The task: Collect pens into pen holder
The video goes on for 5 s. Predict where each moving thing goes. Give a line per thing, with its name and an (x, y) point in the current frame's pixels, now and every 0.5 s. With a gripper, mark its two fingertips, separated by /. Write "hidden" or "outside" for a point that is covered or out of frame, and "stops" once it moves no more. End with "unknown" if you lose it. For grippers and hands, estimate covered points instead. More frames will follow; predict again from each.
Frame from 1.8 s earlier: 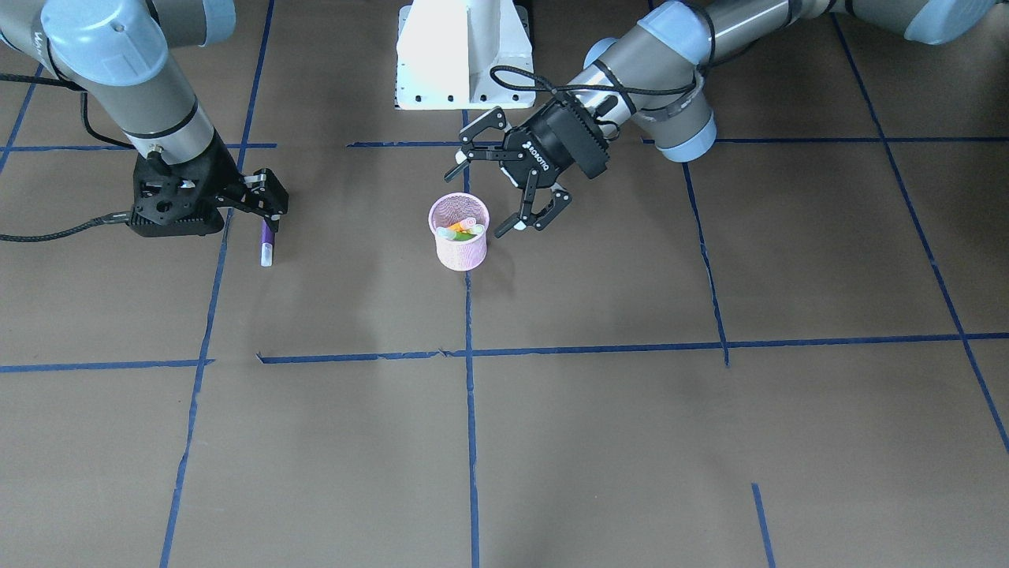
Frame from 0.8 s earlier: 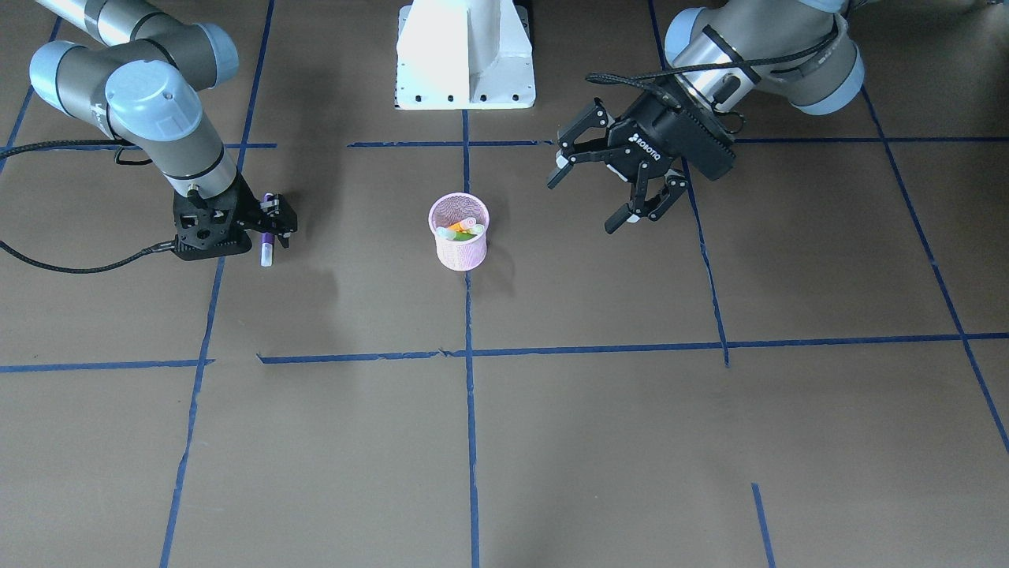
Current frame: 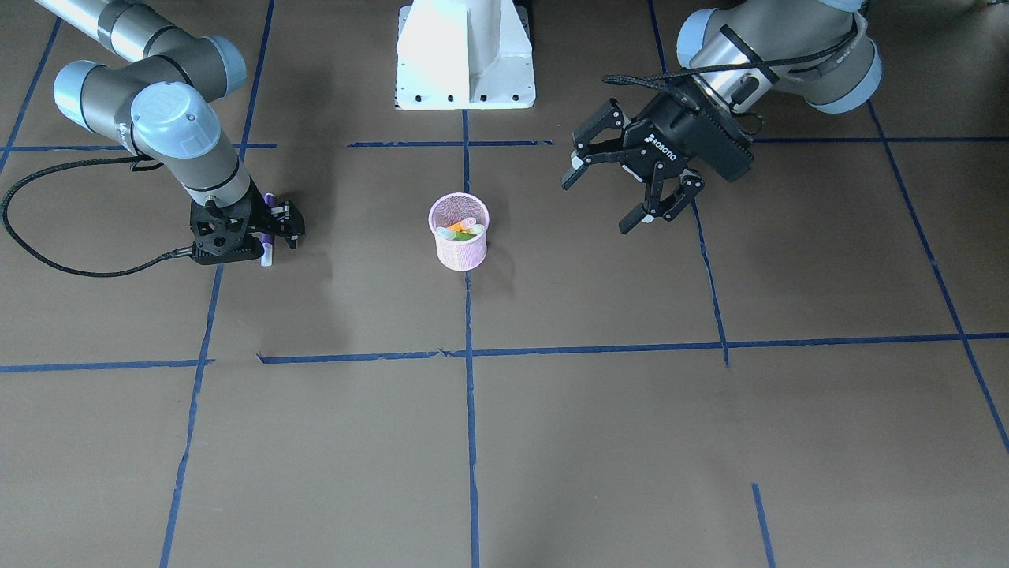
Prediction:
purple pen with clear cap: (268, 230) (268, 230) (268, 230) (268, 230) (273, 227) (297, 225) (330, 224) (390, 208) (419, 211) (446, 215) (459, 220)
robot's left gripper: (619, 228)/(566, 187) (619, 228)/(566, 188) (619, 228)/(566, 187) (619, 228)/(566, 187) (620, 228)/(568, 188) (624, 229)/(572, 189) (680, 245)/(625, 212) (749, 259)/(690, 229) (784, 266)/(724, 237) (789, 268)/(730, 239) (792, 269)/(732, 241)
robot's right gripper: (290, 248)/(236, 255) (286, 250)/(238, 255) (280, 252)/(250, 255) (279, 251)/(255, 254) (278, 249)/(268, 251) (288, 240)/(277, 243) (335, 232)/(322, 236) (411, 208)/(398, 214) (449, 198)/(437, 204) (463, 205)/(452, 212) (466, 214)/(456, 220)

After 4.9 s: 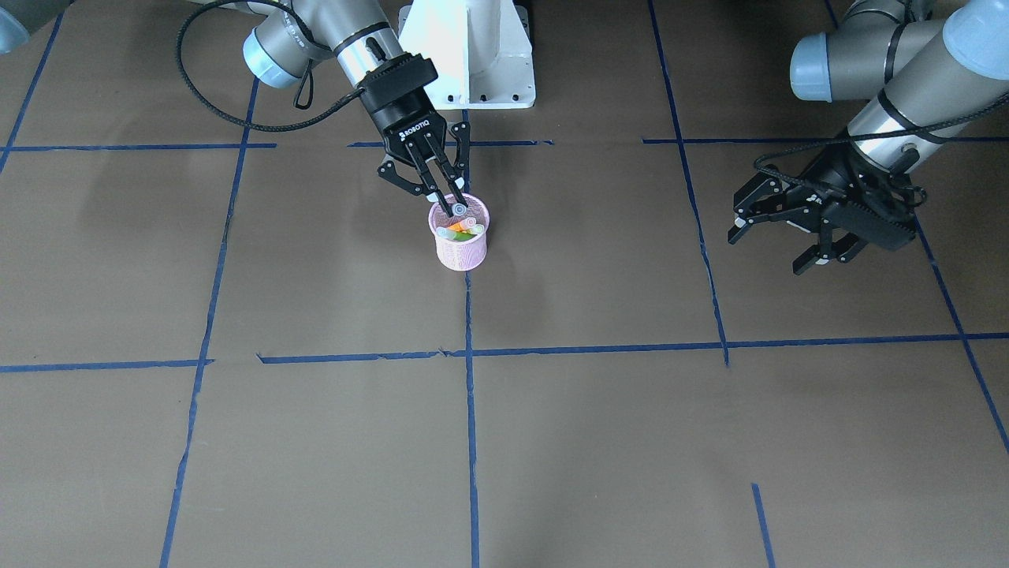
robot's left gripper: (791, 269)/(732, 241) (792, 270)/(733, 242) (792, 270)/(733, 242) (793, 272)/(734, 244) (841, 274)/(779, 246) (953, 270)/(883, 248) outside outside outside outside outside
robot's right gripper: (466, 213)/(455, 219) (467, 215)/(457, 220) (476, 209)/(455, 220) (492, 180)/(437, 212) (440, 170)/(376, 202) (263, 218)/(181, 233) (37, 250)/outside outside outside outside outside

